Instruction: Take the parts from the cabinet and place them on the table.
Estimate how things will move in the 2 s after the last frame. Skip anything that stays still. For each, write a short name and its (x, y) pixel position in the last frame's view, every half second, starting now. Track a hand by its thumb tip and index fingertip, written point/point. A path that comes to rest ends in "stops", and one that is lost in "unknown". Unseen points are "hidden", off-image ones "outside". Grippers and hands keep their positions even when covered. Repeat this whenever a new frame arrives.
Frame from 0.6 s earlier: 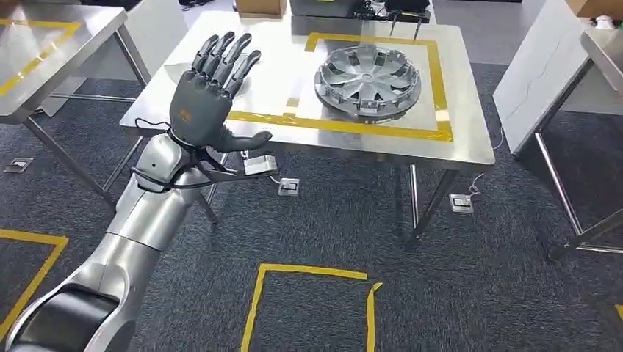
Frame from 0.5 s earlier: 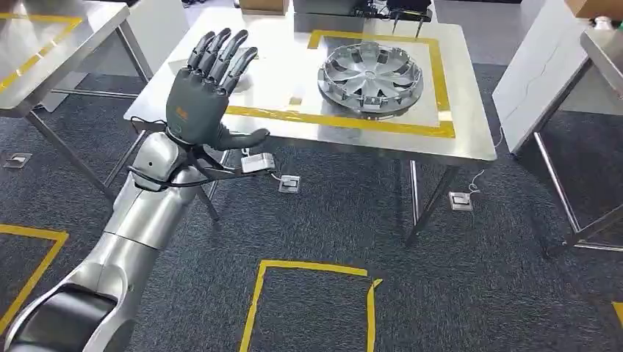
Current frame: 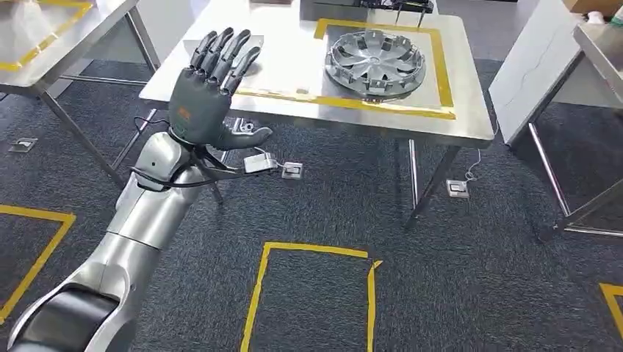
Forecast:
left robot hand: (271, 131)/(258, 50) (273, 128)/(260, 45) (259, 129)/(243, 49) (238, 165)/(224, 108) (213, 225)/(203, 203)

